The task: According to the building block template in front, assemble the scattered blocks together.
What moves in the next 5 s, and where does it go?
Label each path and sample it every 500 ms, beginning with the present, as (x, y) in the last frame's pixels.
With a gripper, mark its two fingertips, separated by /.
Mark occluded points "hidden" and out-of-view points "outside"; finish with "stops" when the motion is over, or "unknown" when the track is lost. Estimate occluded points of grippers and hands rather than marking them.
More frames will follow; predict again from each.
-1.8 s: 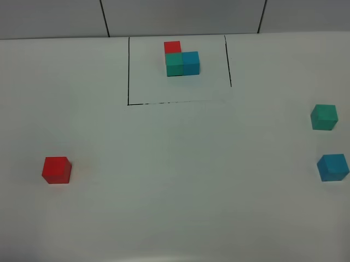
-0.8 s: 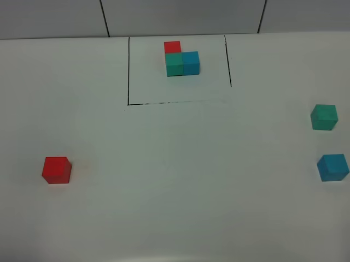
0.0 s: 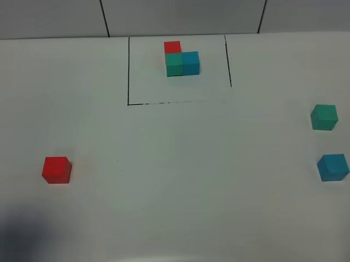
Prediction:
red cube: (57, 170) (57, 170) (57, 170) (57, 170) (57, 170) (57, 170) (57, 168) (57, 165) (82, 141) (126, 120) (159, 114)
left gripper: outside outside (40, 174)/(0, 176) (52, 173)/(10, 175) (63, 173)/(20, 174) (74, 172)/(30, 174) (72, 172)/(36, 173) (69, 173)/(43, 172) (86, 151)/(71, 145) (126, 135)/(121, 121) (158, 132)/(157, 112)

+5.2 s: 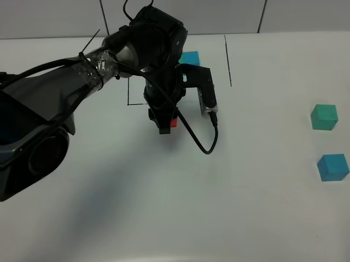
red cube: (168, 115) (172, 116) (175, 116) (175, 117) hidden (175, 117) stops
left gripper: (165, 133)/(166, 112) (170, 134)/(171, 113) (173, 135)/(174, 113) (173, 136)/(174, 111) (174, 133)/(175, 102) (171, 105)/(166, 78) (131, 63)/(113, 42) (65, 71)/(29, 54) (18, 118)/(4, 109) outside outside

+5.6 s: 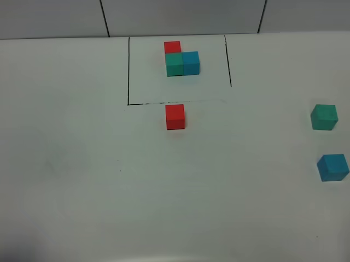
right gripper: outside outside outside outside outside outside outside outside (322, 118)/(349, 116) (308, 115)/(349, 113) (314, 122)/(345, 121)

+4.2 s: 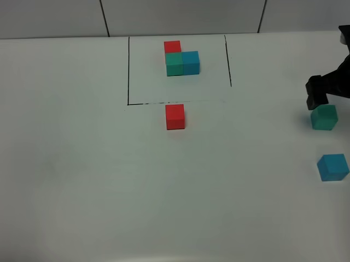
green cube: (324, 117) (324, 117) (328, 116) (290, 129) (236, 143) (198, 142) (179, 140) (177, 139) (175, 137) stops
right gripper: (311, 109)/(349, 107) (307, 120)/(349, 118) (318, 123)/(342, 123) (281, 136)/(303, 135) (226, 152)/(249, 151) (187, 151)/(210, 149) (168, 149)/(190, 148) (166, 148)/(187, 146) stops

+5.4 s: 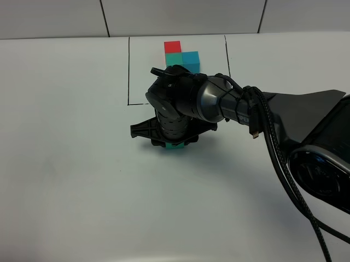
blue cube: hidden hidden hidden hidden hidden (333, 168) (333, 168) (333, 168) (333, 168) (335, 167) (309, 159)
right gripper: (164, 146)/(185, 145) (166, 144)/(187, 142) (166, 144)/(188, 141) (161, 145)/(188, 142) (156, 137)/(195, 130) (199, 137)/(247, 128) (280, 155)/(326, 151) (314, 165)/(349, 162) (315, 173)/(349, 170) (321, 180)/(349, 175) (301, 175)/(318, 165)

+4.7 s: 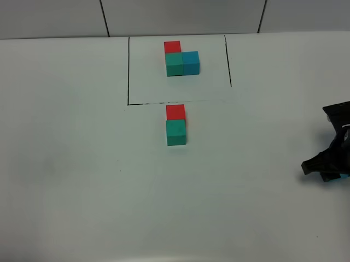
blue cube: (337, 166) (293, 155) (248, 143) (204, 132) (199, 131) (195, 131) (194, 132) stops
right gripper: (325, 181)/(348, 175) (288, 171)/(301, 160) (250, 162)/(254, 145) (213, 152)/(206, 130) (208, 152)/(202, 129) (205, 153)/(199, 130) (203, 154)/(197, 130) (201, 155)/(196, 131) (201, 155)/(196, 131) (199, 156)/(195, 122) (221, 125)/(226, 100)

